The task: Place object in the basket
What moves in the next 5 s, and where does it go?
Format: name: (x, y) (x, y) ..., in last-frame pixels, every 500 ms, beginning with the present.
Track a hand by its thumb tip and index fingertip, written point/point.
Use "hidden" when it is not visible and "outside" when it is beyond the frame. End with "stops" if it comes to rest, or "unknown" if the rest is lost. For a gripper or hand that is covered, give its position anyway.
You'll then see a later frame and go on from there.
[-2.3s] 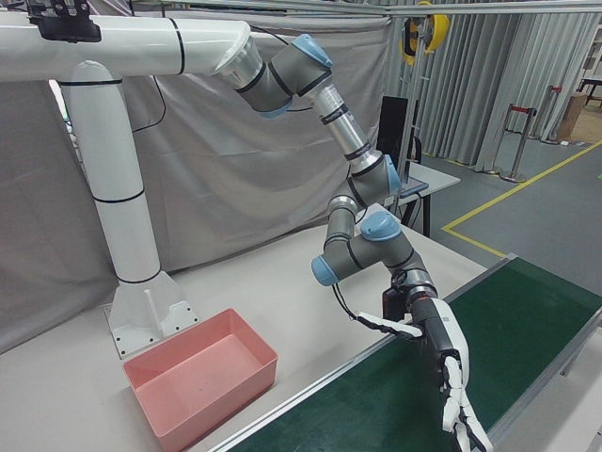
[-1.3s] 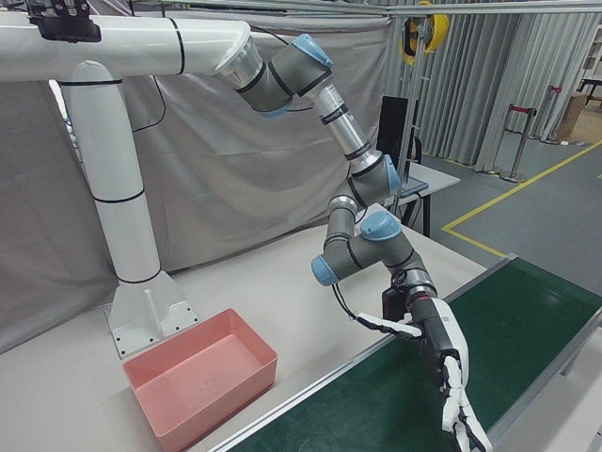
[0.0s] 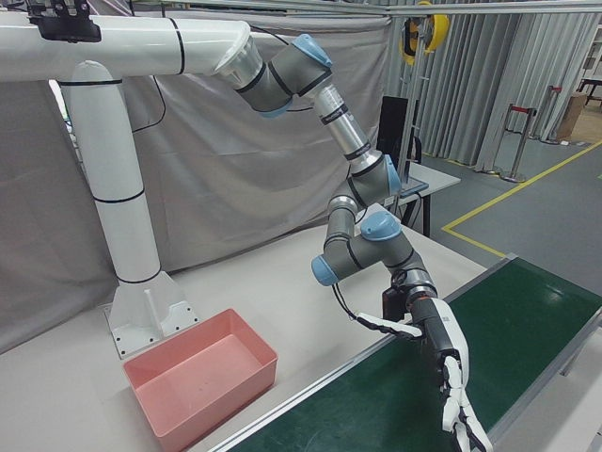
five-fingered robot hand: (357, 316)/(447, 430) (357, 316)/(447, 430) (358, 316)/(447, 430) (359, 316)/(447, 430) (359, 316)/(448, 430) (359, 318)/(450, 431) (359, 320)/(453, 433) (358, 322)/(456, 434) (357, 327)/(453, 434) stops

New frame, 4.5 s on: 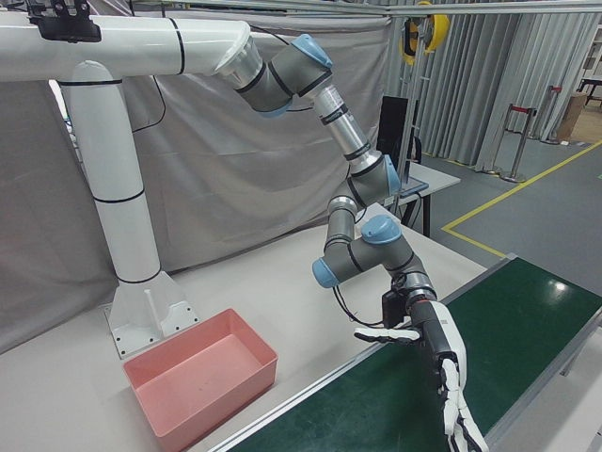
five-fingered robot hand: (355, 331)/(448, 434) (354, 330)/(446, 435) (353, 329)/(444, 435) (352, 330)/(441, 437) (350, 332)/(439, 441) (348, 334)/(436, 444) stops

